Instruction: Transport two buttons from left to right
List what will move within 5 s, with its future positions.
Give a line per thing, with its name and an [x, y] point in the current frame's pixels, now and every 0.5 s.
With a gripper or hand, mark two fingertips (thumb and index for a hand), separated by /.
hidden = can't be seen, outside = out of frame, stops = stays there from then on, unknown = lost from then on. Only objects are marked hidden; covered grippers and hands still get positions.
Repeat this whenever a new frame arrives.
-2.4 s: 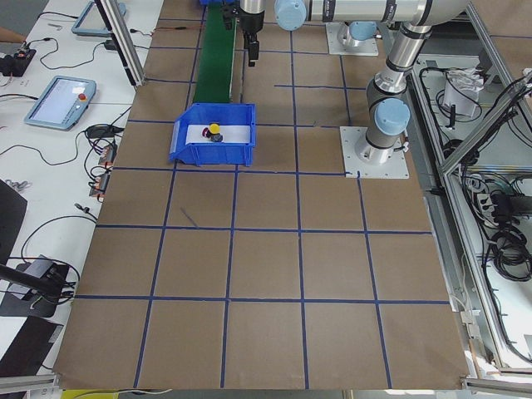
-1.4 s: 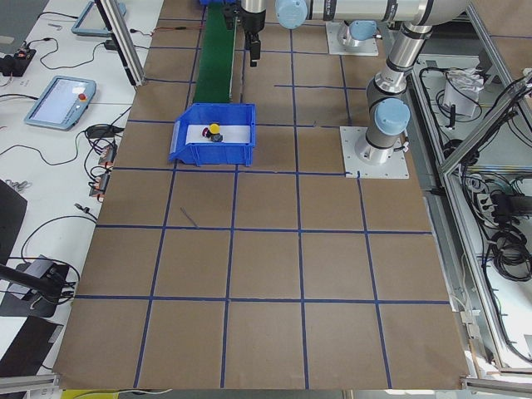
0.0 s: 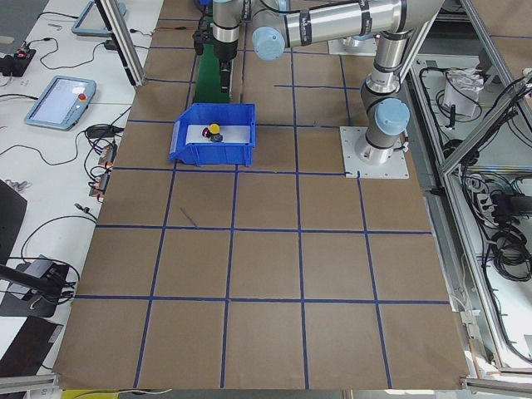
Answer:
human hand: outside outside outside outside [46, 22]/[51, 27] [38, 18]/[42, 22] [35, 15]/[38, 19] [43, 17]/[46, 21] [48, 18]/[52, 22] stops
robot's left gripper: [223, 93]/[223, 77] [213, 105]/[221, 90] [214, 107]/[229, 95] [207, 113]/[226, 104] [205, 119]/[225, 110] [207, 130]/[227, 121] [204, 133]/[223, 125] stops

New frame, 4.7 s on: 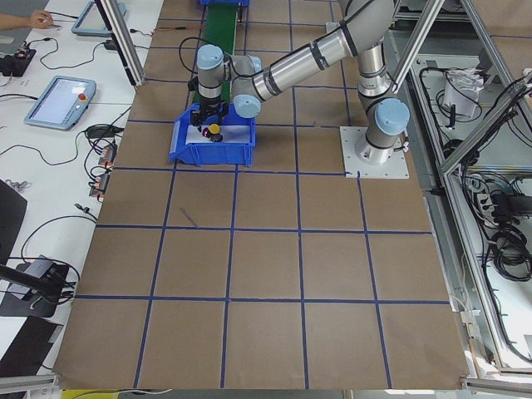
yellow push button: [214, 128] [214, 128] [214, 128] [215, 124] [215, 119] [217, 110] [220, 99] [224, 87] [224, 80] [218, 85] [214, 89]
robot's left gripper: [201, 131]/[219, 124] [201, 131]/[219, 124] [203, 132]/[219, 126] [206, 134]/[220, 128] [208, 131]/[216, 128] [214, 115]/[222, 111] [221, 97]/[229, 93] [226, 83]/[232, 78] [224, 87]/[228, 82] [216, 95]/[219, 90] [212, 92]/[218, 82]

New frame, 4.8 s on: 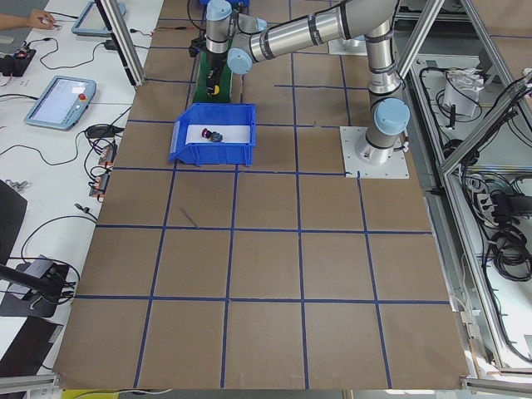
yellow push button: [214, 89] [216, 89] [219, 90] [222, 91] [222, 89] [222, 87] [222, 84] [222, 82] [222, 80] [222, 78] [223, 75]
robot's left gripper: [212, 93]/[217, 86] [211, 88]/[219, 75] [217, 89]/[224, 75] [225, 88]/[230, 74] [235, 81]/[239, 67] [239, 84]/[241, 69] [239, 87]/[241, 72] [237, 90]/[239, 75] stops

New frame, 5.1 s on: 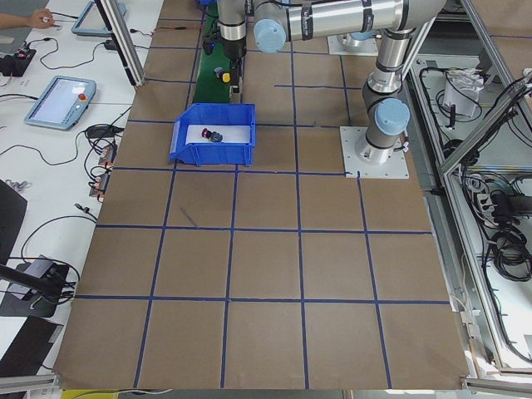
yellow push button: [223, 75] [223, 73] [223, 71] [223, 69] [223, 67] [224, 65] [224, 63] [224, 61] [224, 60] stops
human hand: [50, 18]/[54, 22] [50, 18]/[53, 22] [49, 19]/[52, 23] [47, 21]/[51, 25] [43, 23]/[47, 27] [37, 25]/[40, 30] outside outside outside outside outside
robot's right gripper: outside outside outside outside outside outside outside [239, 0]/outside [230, 11]/[242, 6] [210, 23]/[224, 18] [203, 34]/[217, 29]

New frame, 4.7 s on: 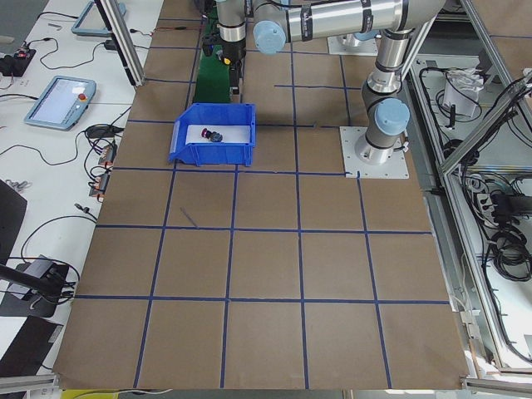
robot's left gripper: [237, 94]/[239, 79] [237, 96]/[238, 81] [236, 97]/[237, 81] [237, 97]/[238, 82] [233, 96]/[236, 80] [231, 95]/[234, 80] [224, 101]/[228, 85] [213, 118]/[222, 101] [207, 124]/[220, 109] [199, 130]/[214, 117] [197, 134]/[212, 120]
robot's right gripper: [205, 27]/[218, 22] [204, 37]/[218, 32] [208, 46]/[221, 39] [214, 50]/[227, 43] [215, 50]/[228, 44] [218, 50]/[227, 45] [222, 43]/[227, 39] [220, 13]/[222, 9] outside outside outside

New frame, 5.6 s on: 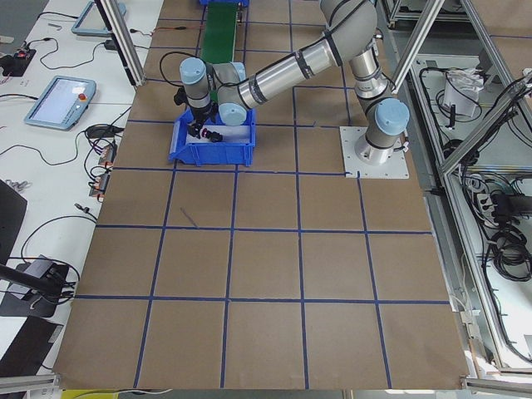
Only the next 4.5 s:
red push button: [212, 136] [212, 136] [211, 136] [211, 136] [210, 137] [209, 131] [209, 121] [211, 109] [214, 95] [215, 87]
robot's left gripper: [199, 137]/[213, 123] [200, 139]/[213, 125] [202, 141]/[214, 129] [204, 145]/[215, 133] [205, 144]/[214, 133] [203, 138]/[209, 131] [203, 128]/[209, 121] [210, 103]/[215, 96] [214, 92]/[217, 84] [212, 92]/[214, 84]

